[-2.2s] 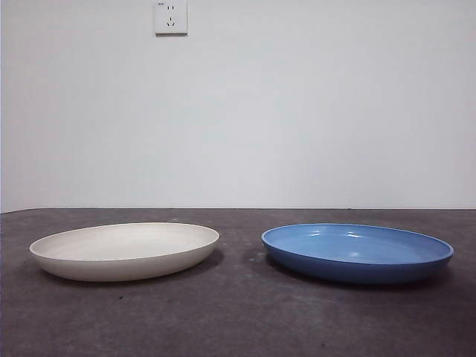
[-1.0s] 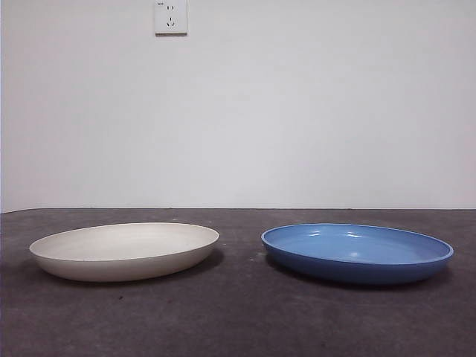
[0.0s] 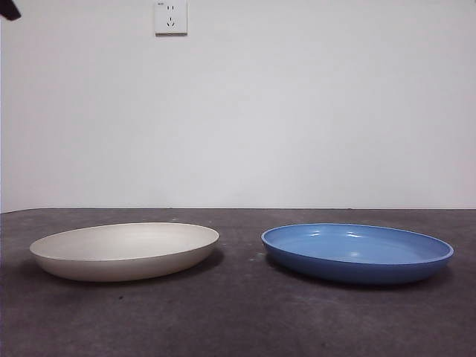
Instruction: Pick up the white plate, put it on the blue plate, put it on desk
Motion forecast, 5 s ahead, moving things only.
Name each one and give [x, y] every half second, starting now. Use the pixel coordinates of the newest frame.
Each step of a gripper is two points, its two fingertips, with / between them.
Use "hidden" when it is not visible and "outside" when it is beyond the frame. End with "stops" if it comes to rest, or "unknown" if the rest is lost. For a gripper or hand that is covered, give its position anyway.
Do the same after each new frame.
white plate: [124, 251] [124, 251] [124, 251] [124, 251] [124, 251] [124, 251] [124, 251] [123, 251] [122, 248] [153, 212] [233, 147]
left gripper: [13, 19]/[19, 17] [39, 51]/[44, 49] [40, 126]/[69, 119] [33, 202]/[89, 190] [28, 231]/[84, 223] [26, 245]/[77, 239] [30, 245]/[61, 243] [32, 245]/[49, 247] [40, 234]/[50, 239] [75, 187]/[83, 191] [152, 135]/[159, 138]

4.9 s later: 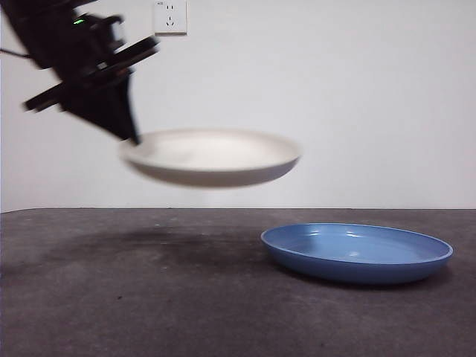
white plate: [210, 157] [298, 164] [340, 211] [352, 237] [353, 240] stops
left gripper: [131, 141]/[138, 144] [212, 154]/[219, 156] [250, 195]/[257, 198] [259, 219]/[273, 217] [250, 219]/[284, 209] [218, 162]/[261, 146] [175, 71]/[217, 49] [104, 36]/[146, 1] [85, 38]/[123, 0] stops
right gripper: outside outside outside outside outside outside outside outside outside [461, 69]/[475, 88] [420, 175]/[473, 192]

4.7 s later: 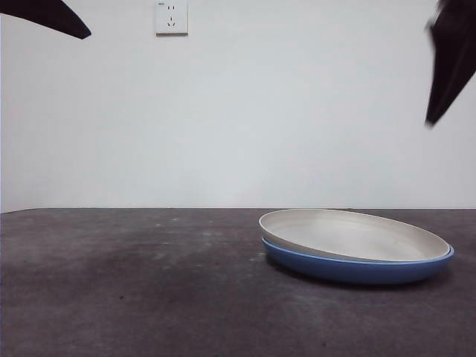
white plate: [355, 240] [355, 240] [355, 240] [352, 241] [354, 238] [349, 186] [295, 154] [254, 190] [232, 225] [229, 238] [230, 239]
blue plate: [358, 254] [358, 254] [358, 254] [355, 254] [358, 251] [353, 198] [299, 166] [259, 203] [236, 238] [232, 251] [233, 251]
right gripper: [429, 125]/[475, 143] [412, 218]/[470, 234] [414, 239]/[455, 247] [421, 249]/[445, 246] [426, 241]/[445, 235] [420, 185]/[440, 179] [367, 157]/[385, 151] [328, 192]/[345, 187] [307, 227]/[323, 223] [299, 238]/[322, 243] [301, 205]/[333, 217]

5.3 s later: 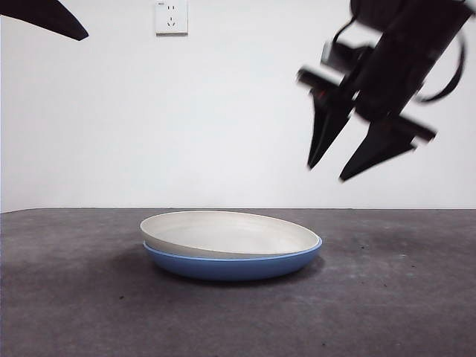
left gripper: [85, 38]/[123, 0] [85, 38]/[123, 0] [85, 38]/[123, 0] [85, 37]/[124, 0] [89, 28]/[127, 0] [97, 11]/[133, 0] [98, 8]/[134, 0] outside outside outside outside
right gripper: [310, 168]/[342, 180] [353, 70]/[384, 92] [416, 0]/[447, 19] outside outside outside outside outside outside outside outside

